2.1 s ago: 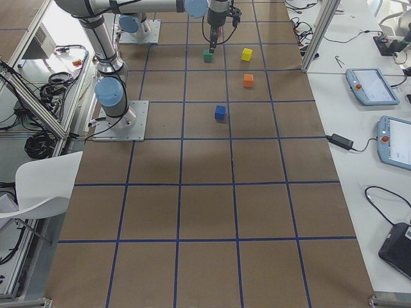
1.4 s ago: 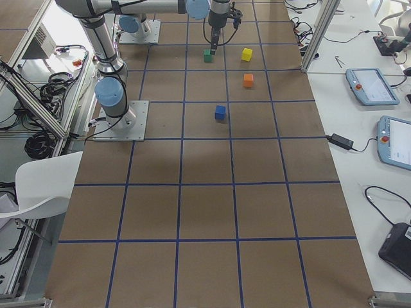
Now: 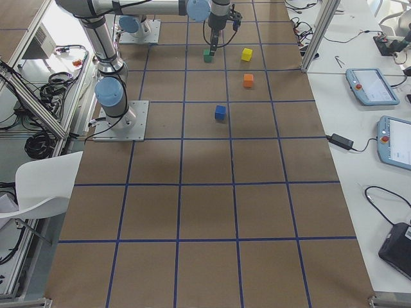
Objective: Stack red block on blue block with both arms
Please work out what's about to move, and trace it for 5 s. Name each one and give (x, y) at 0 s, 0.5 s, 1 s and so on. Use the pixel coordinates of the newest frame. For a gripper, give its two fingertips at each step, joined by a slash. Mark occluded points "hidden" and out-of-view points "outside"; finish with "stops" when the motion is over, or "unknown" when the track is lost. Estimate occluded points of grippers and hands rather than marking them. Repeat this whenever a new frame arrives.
robot's left gripper: outside/(218, 1) outside/(217, 1) outside/(216, 3) (221, 9)/(216, 16) (220, 17)/(213, 23) (220, 21)/(213, 27) (220, 23)/(214, 29) (218, 26)/(213, 31) (218, 25)/(215, 29) (223, 20)/(220, 24) (228, 19)/(226, 23)
robot's right gripper: (213, 44)/(212, 56) (212, 46)/(211, 58) (213, 48)/(211, 60) (213, 51)/(212, 63) (213, 52)/(212, 64) stops

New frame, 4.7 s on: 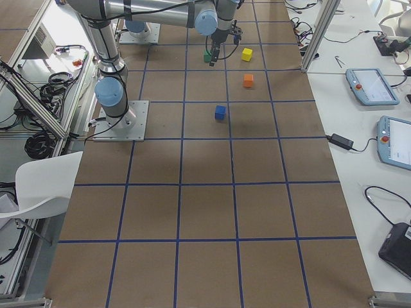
robot's left gripper: (226, 19)/(222, 23) (229, 20)/(227, 25) (227, 31)/(226, 36) (221, 46)/(221, 50) (218, 56)/(218, 61) (218, 62)/(217, 67) (218, 58)/(218, 66) (226, 42)/(227, 50) (228, 16)/(228, 24) outside/(223, 5) outside
robot's right gripper: (212, 55)/(211, 66) (213, 55)/(212, 67) (215, 56)/(214, 68) (217, 58)/(216, 70) (217, 58)/(216, 71) (217, 58)/(216, 71) (218, 58)/(217, 70) (219, 56)/(217, 69) (219, 56)/(217, 69) (222, 59)/(219, 71) (223, 58)/(221, 69)

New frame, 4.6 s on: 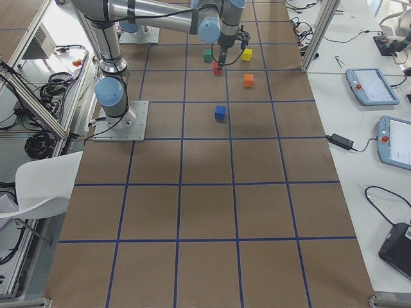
red block: (218, 68) (218, 68) (218, 68) (218, 68) (218, 68) (218, 68) (218, 68) (219, 67) (220, 67) (224, 71) (228, 76)
robot's left gripper: outside/(223, 4) outside stops
robot's right gripper: (222, 59)/(219, 71) (223, 57)/(221, 69) (224, 54)/(223, 65) (224, 54)/(223, 66) (221, 55)/(221, 66) (219, 58)/(220, 70) (218, 60)/(219, 71) (217, 63)/(218, 70) (219, 62)/(220, 69) (226, 61)/(226, 67) (229, 68)/(229, 75)

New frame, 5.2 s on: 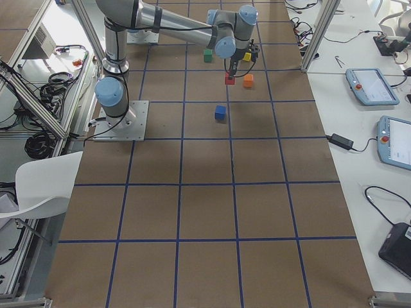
red block: (230, 78) (229, 86) (228, 93) (225, 99) (223, 103) stops
robot's right gripper: (230, 73)/(230, 80) (231, 80)/(229, 87) (230, 88)/(228, 95) (228, 95)/(225, 102) (226, 97)/(223, 105) (225, 98)/(222, 106) (225, 99)/(222, 106) (225, 99)/(222, 106) (225, 99)/(222, 106) (225, 97)/(222, 107) (231, 89)/(227, 101)

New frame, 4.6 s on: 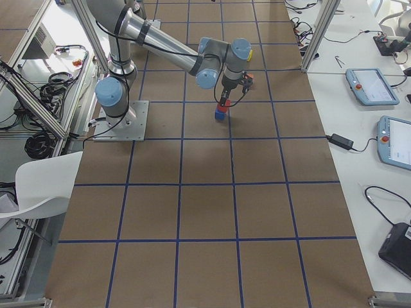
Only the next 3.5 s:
robot's left gripper: outside/(213, 3) outside/(216, 2) outside/(222, 3) outside/(220, 8) outside/(217, 8) outside/(216, 2) outside outside
robot's right gripper: (226, 97)/(222, 107) (232, 87)/(228, 100) (233, 58)/(231, 70) (227, 45)/(226, 56) (224, 42)/(223, 54) (223, 40)/(222, 52) (222, 44)/(221, 55) (221, 44)/(220, 56)

